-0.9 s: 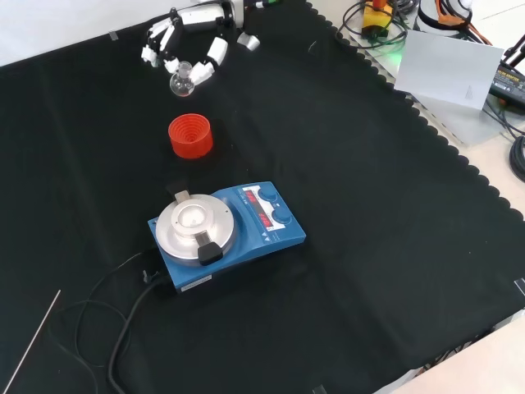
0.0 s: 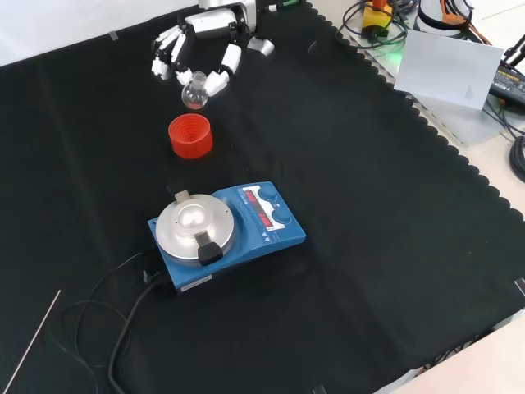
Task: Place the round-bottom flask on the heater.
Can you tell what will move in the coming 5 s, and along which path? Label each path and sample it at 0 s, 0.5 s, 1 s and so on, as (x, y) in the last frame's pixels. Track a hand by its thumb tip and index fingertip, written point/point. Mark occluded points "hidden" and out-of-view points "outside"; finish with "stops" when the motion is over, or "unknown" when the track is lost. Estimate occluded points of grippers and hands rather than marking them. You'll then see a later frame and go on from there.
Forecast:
clear glass round-bottom flask: (195, 92) (195, 114) (195, 135) (191, 155) (188, 173) (185, 186) (183, 191) (188, 195) (191, 200) (191, 206) (191, 211)
white robot hand: (207, 89)/(187, 80) (207, 110)/(186, 102) (209, 131)/(187, 124) (206, 150)/(182, 144) (202, 168)/(178, 164) (198, 181)/(174, 177) (194, 187)/(171, 183) (200, 190)/(177, 188) (203, 195)/(180, 193) (203, 199)/(180, 198) (203, 204)/(180, 204)

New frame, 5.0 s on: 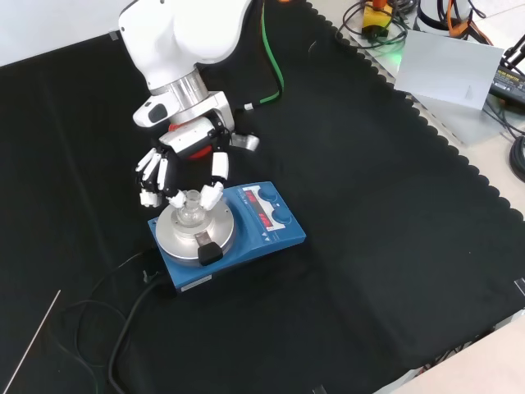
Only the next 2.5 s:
white robot hand: (203, 204)/(180, 204) (202, 208)/(178, 207) (199, 204)/(162, 205) (196, 200)/(147, 204) (203, 185)/(148, 187) (212, 163)/(157, 162)

